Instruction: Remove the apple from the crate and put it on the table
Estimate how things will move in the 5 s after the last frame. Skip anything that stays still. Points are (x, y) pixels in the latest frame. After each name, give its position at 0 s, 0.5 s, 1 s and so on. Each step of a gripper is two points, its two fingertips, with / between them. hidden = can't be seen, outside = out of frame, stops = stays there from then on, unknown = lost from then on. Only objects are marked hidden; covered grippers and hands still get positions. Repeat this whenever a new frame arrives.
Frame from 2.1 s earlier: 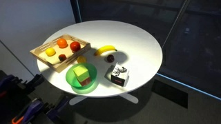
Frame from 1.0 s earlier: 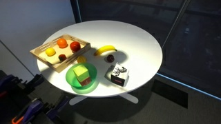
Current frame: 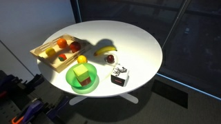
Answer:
gripper: outside outside (89, 9)/(73, 7) (87, 10)/(72, 8) (87, 11)/(72, 9) (87, 15)/(73, 13) (85, 22)/(72, 20) (82, 29)/(69, 27) (81, 36)/(69, 34) (79, 41)/(67, 40) (80, 42)/(68, 42)

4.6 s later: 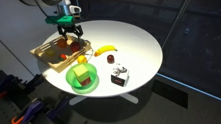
red apple: (75, 46) (75, 46) (75, 46) (75, 46) (75, 46) (76, 46) (76, 46) (76, 46) (76, 43) (79, 41) (82, 41)
gripper: (80, 41)/(68, 41) (80, 42)/(69, 42) (80, 44)/(68, 44) (80, 44)/(68, 44) (80, 44)/(68, 44) (81, 45)/(70, 44) (81, 46)/(72, 46) (81, 46)/(71, 45) (81, 43)/(71, 42) (85, 41)/(74, 40) (87, 41)/(77, 40)

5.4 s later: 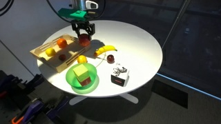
red apple: (84, 40) (91, 40) (94, 41) (97, 43) (97, 46) (94, 50) (95, 48) (93, 47) (92, 48) stops
gripper: (90, 40)/(80, 38) (96, 41)/(87, 38) (99, 41)/(90, 39) (101, 44)/(92, 41) (104, 44)/(94, 41) (104, 44)/(94, 41) (100, 43)/(90, 40) (97, 40)/(87, 37) (90, 38)/(79, 35) (82, 37)/(71, 34) (78, 34)/(66, 31)

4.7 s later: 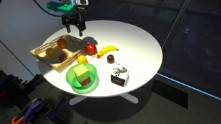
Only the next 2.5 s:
gripper: (81, 36)/(70, 33) (76, 33)/(65, 29) (70, 27)/(59, 24) (63, 22)/(51, 19) (60, 20)/(47, 17) (60, 20)/(47, 17)

